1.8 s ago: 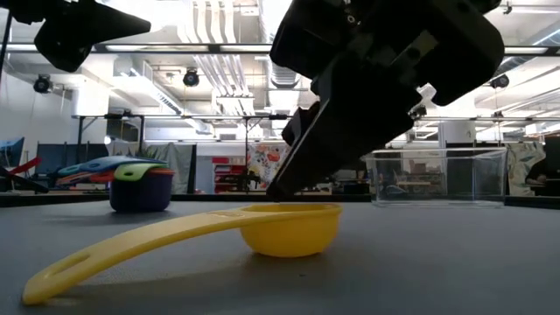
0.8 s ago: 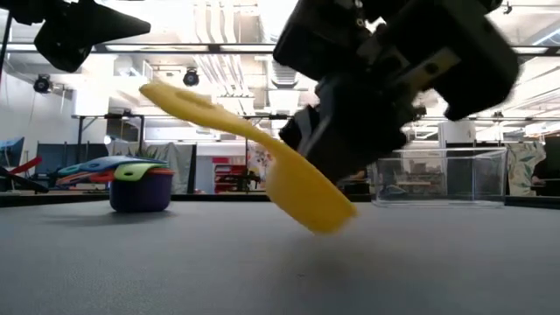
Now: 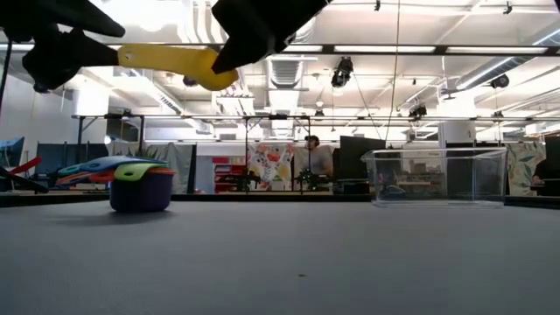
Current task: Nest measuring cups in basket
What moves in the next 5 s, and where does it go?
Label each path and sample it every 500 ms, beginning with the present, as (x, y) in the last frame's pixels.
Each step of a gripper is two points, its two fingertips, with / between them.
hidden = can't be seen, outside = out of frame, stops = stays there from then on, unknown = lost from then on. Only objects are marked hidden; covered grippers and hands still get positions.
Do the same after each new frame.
yellow measuring cup: (187, 64) (205, 89) (208, 94) (208, 92) (201, 88) (197, 84) (193, 80) (186, 94) (173, 178) (168, 212) (168, 212)
robot's left gripper: (126, 58)/(123, 34) (153, 16)/(148, 12) (163, 59)/(162, 79) (174, 76)/(176, 99) (172, 82)/(175, 104) (165, 96)/(166, 109) (155, 111)/(155, 112) (148, 104)/(148, 104) (142, 91)/(142, 91) (126, 47)/(126, 47) (131, 73)/(131, 73)
robot's right gripper: (218, 71)/(218, 71) (230, 91)/(230, 91) (234, 97)/(234, 97) (229, 97)/(229, 97) (220, 95)/(220, 95) (212, 91)/(212, 91) (213, 92)/(213, 92) (215, 91)/(220, 92) (233, 92)/(242, 92) (226, 110)/(233, 112) (231, 120)/(236, 124)

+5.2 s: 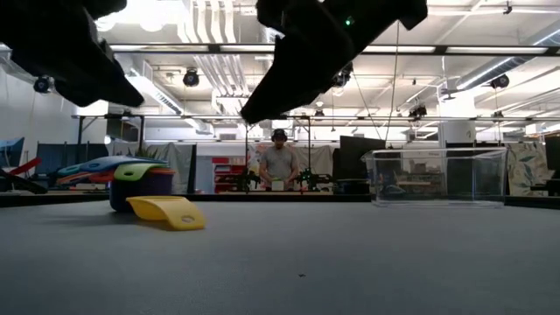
yellow measuring cup: (168, 212) (168, 212) (168, 212) (168, 212) (166, 212) (162, 210) (163, 175) (162, 132) (143, 137) (123, 141) (120, 155)
robot's left gripper: (140, 101)/(139, 100) (170, 169)/(182, 166) (197, 166)/(213, 167) (167, 193)/(184, 194) (179, 197)/(197, 196) (179, 215)/(191, 216) (216, 201)/(216, 201) (200, 118)/(200, 117) (149, 92)/(149, 92) (141, 135)/(141, 135) (151, 144)/(153, 143)
robot's right gripper: (241, 116)/(245, 120) (288, 61)/(291, 71) (335, 50)/(333, 65) (342, 40)/(338, 55) (342, 40)/(338, 55) (342, 40)/(338, 55) (350, 50)/(344, 61) (368, 31)/(359, 46) stops

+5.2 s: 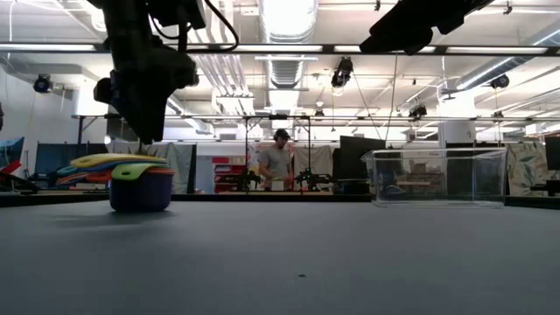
yellow measuring cup: (123, 163) (123, 163) (122, 163) (121, 163) (120, 163) (120, 163) (115, 166) (112, 171) (109, 171) (109, 172) (125, 167)
robot's left gripper: (149, 144)/(156, 142) (176, 145)/(185, 137) (137, 177)/(141, 177) (129, 146)/(133, 146) (121, 124)/(127, 128) (104, 143)/(116, 156) (113, 150)/(121, 165) (117, 156)/(124, 172) (140, 140)/(157, 148) (131, 124)/(143, 130) (126, 146)/(132, 157)

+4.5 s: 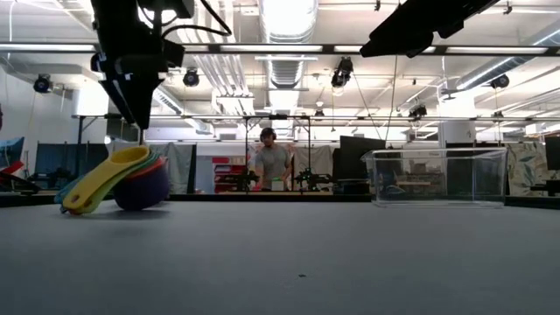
yellow measuring cup: (109, 172) (125, 167) (130, 165) (130, 165) (137, 165) (157, 166) (161, 166) (161, 165) (164, 164) (168, 164) (172, 164)
stack of colourful measuring cups: (128, 183) (136, 184) (138, 185) (138, 185) (142, 185) (150, 185) (152, 185) (156, 185) (165, 185) (168, 185) (170, 185)
robot's left gripper: (131, 124)/(143, 130) (126, 146)/(132, 157) (135, 140)/(144, 148) (108, 160)/(110, 162) (104, 183)/(104, 184) (123, 180)/(123, 180) (95, 182)/(95, 182) (103, 191)/(103, 191) (132, 187)/(132, 187) (129, 188)/(129, 188) (127, 187)/(127, 187)
robot's right gripper: (370, 37)/(361, 50) (369, 37)/(360, 50) (370, 42)/(361, 54) (355, 18)/(344, 35) (301, 57)/(300, 57) (271, 109)/(271, 109) (211, 172)/(211, 172) (183, 177)/(183, 176) (175, 168)/(175, 168) (193, 156)/(193, 156) (211, 180)/(211, 180)

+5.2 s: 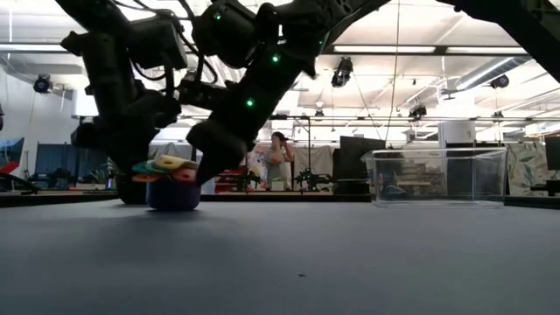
yellow measuring cup: (173, 164) (177, 164) (178, 164) (178, 164) (184, 164) (200, 164) (208, 164) stops
stack of colourful measuring cups: (171, 186) (174, 186) (177, 186) (177, 186) (181, 185) (191, 184) (200, 183) stops
robot's left gripper: (138, 185)/(138, 185) (135, 187)/(135, 187) (154, 133)/(154, 133) (168, 136)/(170, 136) (131, 176)/(133, 176) (183, 187)/(184, 186) (210, 150)/(211, 149) (170, 102)/(171, 101) (170, 87)/(170, 86) (171, 93)/(171, 92) (172, 98)/(172, 98)
robot's right gripper: (200, 180)/(200, 180) (202, 176)/(202, 176) (251, 104)/(251, 104) (335, 31)/(335, 31) (319, 47)/(319, 48) (282, 51)/(287, 59) (262, 97)/(271, 100) (239, 126)/(248, 130) (236, 142)/(245, 146) (225, 152)/(236, 157) (216, 176)/(230, 180)

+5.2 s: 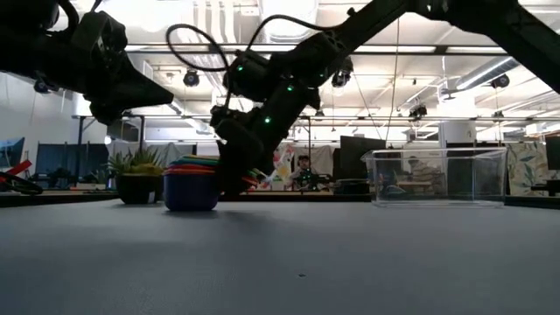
yellow measuring cup: (208, 164) (208, 164) (213, 167) (208, 164) (223, 128) (235, 157) (238, 164) (237, 166) (236, 168) (234, 169) (231, 168)
stack of colourful measuring cups: (200, 183) (200, 183) (204, 184) (202, 184) (219, 147) (229, 179) (231, 183) (229, 183) (227, 183) stops
robot's right gripper: (213, 193)/(226, 196) (216, 187)/(226, 189) (229, 198)/(235, 196) (232, 193)/(235, 192) (246, 145)/(249, 146) (260, 177)/(262, 177) (262, 179)/(265, 180) (253, 168)/(258, 170) (249, 181)/(255, 182) (253, 191)/(257, 188) (245, 183)/(250, 180)

